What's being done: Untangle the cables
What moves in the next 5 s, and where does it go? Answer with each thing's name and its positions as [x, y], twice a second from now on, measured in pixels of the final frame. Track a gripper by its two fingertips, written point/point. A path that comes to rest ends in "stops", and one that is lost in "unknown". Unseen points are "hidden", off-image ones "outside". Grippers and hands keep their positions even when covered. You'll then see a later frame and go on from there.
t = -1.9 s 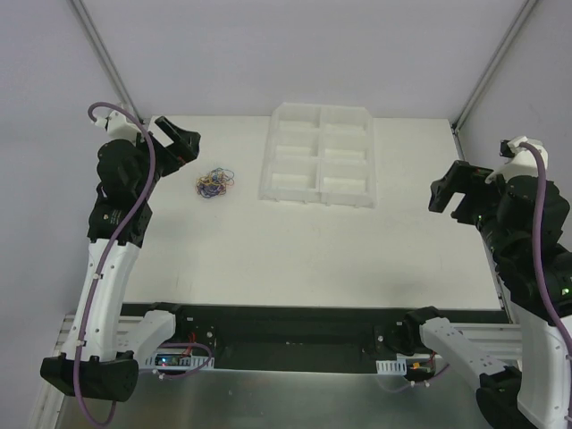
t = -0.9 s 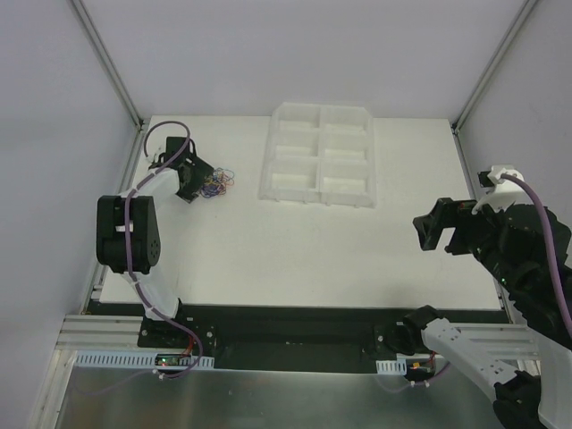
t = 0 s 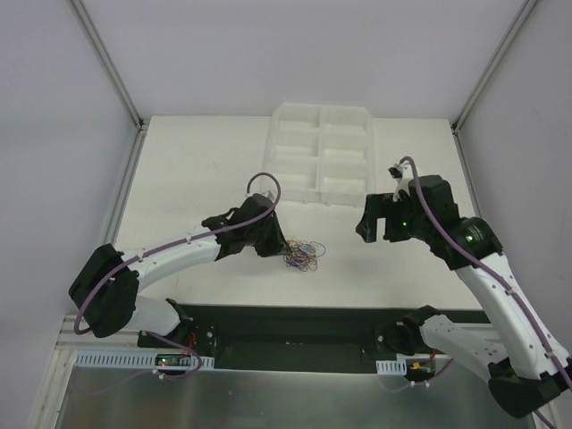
tangle of purple and yellow cables: [301, 256] [294, 259] [291, 261] [291, 261] [288, 262] [278, 264] [257, 252] [270, 242] [267, 273] stops
thin blue cable: [307, 252] [302, 254] [299, 255] [299, 255] [306, 241] [342, 201] [323, 198] [313, 248] [309, 267] [310, 274] [311, 278]
thin orange-red cable: [305, 256] [301, 258] [299, 259] [299, 259] [299, 259] [318, 234] [292, 226] [283, 242] [281, 249] [278, 251] [276, 252]
thin white cable: [303, 256] [297, 258] [295, 259] [295, 259] [294, 259] [299, 240] [277, 233] [277, 242] [274, 253] stops
robot's left gripper: [289, 250]/[290, 249] [281, 251]/[300, 248] [276, 255]/[292, 250] [274, 256]/[296, 252] [278, 260]/[298, 258] [268, 262]/[286, 260] [254, 249]/[256, 249] [270, 228]/[276, 226] [260, 235]/[274, 231] [244, 255]/[257, 252] [244, 266]/[256, 262]
robot's right gripper: [357, 228]/[388, 224] [322, 248]/[341, 248] [309, 247]/[318, 247] [304, 244]/[304, 244] [312, 224]/[312, 224] [390, 155]/[390, 155] [377, 157]/[377, 157] [377, 237]/[377, 237] [354, 246]/[373, 244] [300, 262]/[316, 258] [288, 272]/[301, 268]

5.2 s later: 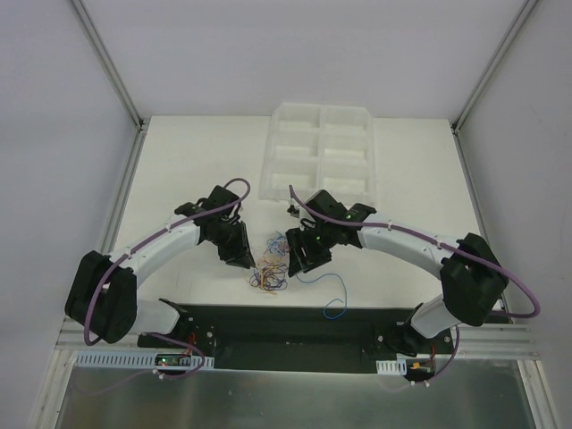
tangle of purple and yellow cables: [267, 275] [267, 275] [267, 275] [267, 275] [267, 273] [277, 267] [299, 262] [305, 263] [305, 266] [304, 266] [300, 265]
thin blue cable: [311, 278] [311, 278] [311, 278] [311, 278] [312, 279] [322, 279] [340, 275] [342, 275] [342, 275] [341, 273] [339, 271]
thin orange-red cable: [276, 252] [276, 252] [276, 252] [276, 252] [278, 252] [297, 250] [327, 246] [333, 246] [332, 245] [332, 241] [333, 237]
thin white cable: [272, 256] [272, 256] [272, 256] [272, 256] [272, 255] [286, 252] [314, 251] [320, 251] [322, 253] [321, 252] [319, 249]
robot's left gripper: [250, 266]/[255, 264] [252, 263]/[257, 262] [250, 267]/[259, 264] [253, 269]/[256, 268] [257, 256]/[258, 255] [261, 195]/[262, 195] [230, 129]/[231, 129] [290, 223]/[300, 221] [312, 269]/[321, 268] [315, 267]/[324, 267] [312, 257]/[329, 254]
robot's right gripper: [290, 274]/[303, 271] [283, 270]/[297, 267] [282, 271]/[296, 268] [283, 272]/[297, 269] [266, 259]/[278, 259] [283, 255]/[290, 256] [325, 252]/[336, 251] [337, 249]/[352, 248] [342, 253]/[352, 253] [338, 248]/[338, 248] [336, 241]/[336, 241]

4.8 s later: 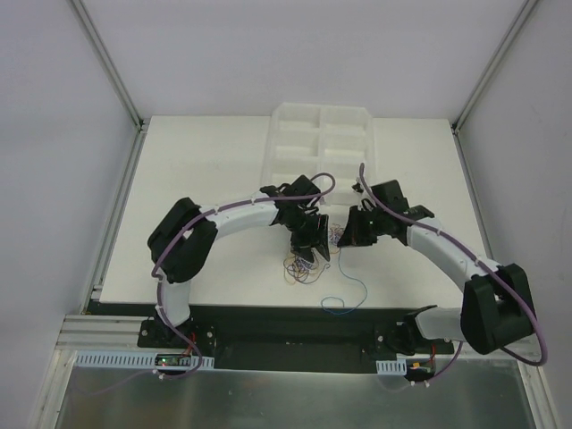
tangle of purple and yellow cables: [303, 266] [293, 264] [276, 266] [256, 265] [256, 265] [254, 262] [250, 258] [256, 263] [263, 259] [265, 256] [263, 261]
thin blue cable: [341, 273] [335, 266] [318, 225] [318, 237] [317, 232] [306, 253] [304, 263] [304, 264] [308, 265] [305, 256] [303, 264]
thin orange-red cable: [334, 239] [332, 235] [319, 193] [317, 202] [316, 200] [315, 233] [315, 243] [312, 243] [310, 241] stops
thin white cable: [321, 251] [315, 244] [302, 227] [292, 238] [292, 239] [294, 248] [294, 252] stops
robot's left gripper: [315, 260]/[329, 258] [300, 262]/[308, 259] [278, 272]/[285, 269] [259, 268]/[266, 265] [258, 268]/[266, 265] [260, 266]/[269, 263] [258, 255]/[273, 251] [258, 257]/[273, 253] [263, 254]/[279, 249] [279, 259]/[292, 257] [275, 266]/[278, 265]
robot's right gripper: [338, 245]/[338, 245] [332, 231]/[332, 231] [327, 174]/[327, 174] [320, 184]/[320, 185] [316, 177]/[317, 178] [316, 184]/[322, 188] [327, 242]/[340, 245] [304, 262]/[312, 264] [303, 263]/[303, 263] [301, 242]/[302, 242] [306, 254]/[308, 254]

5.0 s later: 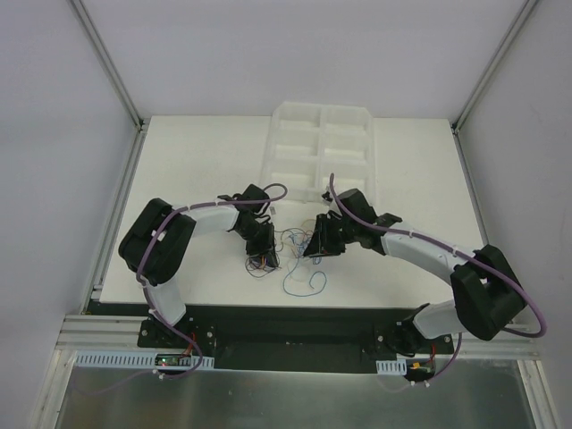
tangle of purple and yellow cables: [263, 261] [263, 261] [263, 261] [263, 262] [263, 260] [252, 257] [230, 250] [206, 245] [211, 242] [230, 243] [230, 243]
thin blue cable: [303, 265] [302, 266] [300, 266] [299, 263] [314, 200] [333, 154] [378, 120] [403, 168] [340, 204] [310, 188] [302, 181]
thin orange-red cable: [307, 241] [307, 240] [307, 240] [305, 241] [314, 199] [311, 194] [306, 178] [313, 194] [326, 223] [279, 226] [297, 207]
thin white cable: [299, 251] [299, 251] [299, 251] [299, 251] [307, 233] [324, 248] [326, 250] [327, 251] [328, 254] [320, 256] [318, 256]
robot's left gripper: [275, 266]/[278, 266] [276, 265]/[279, 264] [278, 264]/[281, 263] [278, 266]/[282, 265] [274, 266]/[278, 264] [259, 262]/[262, 260] [241, 253]/[244, 250] [209, 240]/[213, 237] [212, 232]/[225, 223] [258, 205]/[280, 210] [297, 196]/[314, 204]
robot's right gripper: [305, 254]/[308, 254] [293, 267]/[298, 268] [286, 265]/[290, 266] [282, 263]/[282, 263] [307, 168]/[307, 168] [334, 99]/[334, 99] [392, 64]/[392, 64] [420, 123]/[420, 123] [328, 187]/[328, 187] [306, 156]/[306, 156] [297, 141]/[297, 141]

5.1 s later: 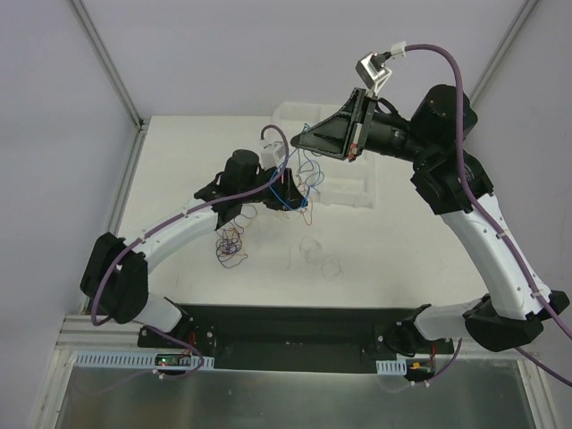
thin blue cable: [299, 179] [279, 179] [258, 227] [262, 264] stops
thin orange-red cable: [302, 202] [256, 217] [256, 224] [259, 219] stops
thin white cable: [317, 256] [317, 256] [317, 256] [317, 256] [317, 256] [317, 256] [313, 236] [316, 210] [323, 182] [340, 142] [357, 108]
robot's left gripper: [298, 198]/[306, 200] [242, 226]/[244, 226] [211, 228]/[231, 224] [226, 224]/[246, 224] [271, 234]/[287, 237] [271, 237]/[285, 239] [289, 221]/[306, 225] [308, 208]/[320, 213] [313, 217]/[319, 218] [283, 223]/[287, 223] [263, 215]/[278, 214]
robot's right gripper: [292, 140]/[292, 140] [275, 136]/[275, 136] [257, 216]/[259, 217] [313, 249]/[328, 248] [324, 270]/[338, 270] [318, 255]/[321, 255] [320, 235]/[320, 235] [314, 214]/[314, 214] [326, 153]/[326, 153] [358, 76]/[358, 76] [372, 55]/[372, 55]

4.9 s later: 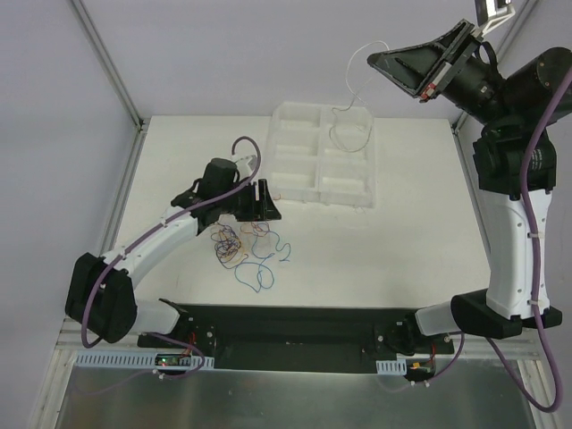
thin blue cable: [262, 264] [262, 264] [262, 264] [262, 264] [262, 264] [262, 264] [262, 264] [262, 264] [262, 264] [268, 218] [266, 170]
thin white cable: [355, 107] [357, 113] [350, 123] [351, 142] [347, 163] [343, 181] stops
robot's left gripper: [265, 215]/[280, 215] [254, 210]/[273, 210] [255, 207]/[274, 209] [257, 210]/[275, 211] [258, 212]/[275, 212] [255, 219]/[272, 218] [255, 232]/[271, 230] [258, 253]/[273, 251] [262, 268]/[265, 268] [267, 203]/[268, 203] [262, 142]/[263, 142]
robot's right gripper: [371, 56]/[371, 56] [372, 60]/[372, 60] [363, 68]/[363, 68] [369, 71]/[369, 71] [349, 134]/[349, 134] [340, 178]/[340, 178] [337, 174]/[345, 176] [348, 179]/[373, 183] [336, 248]/[359, 252] [317, 237]/[337, 241] [304, 176]/[316, 172]

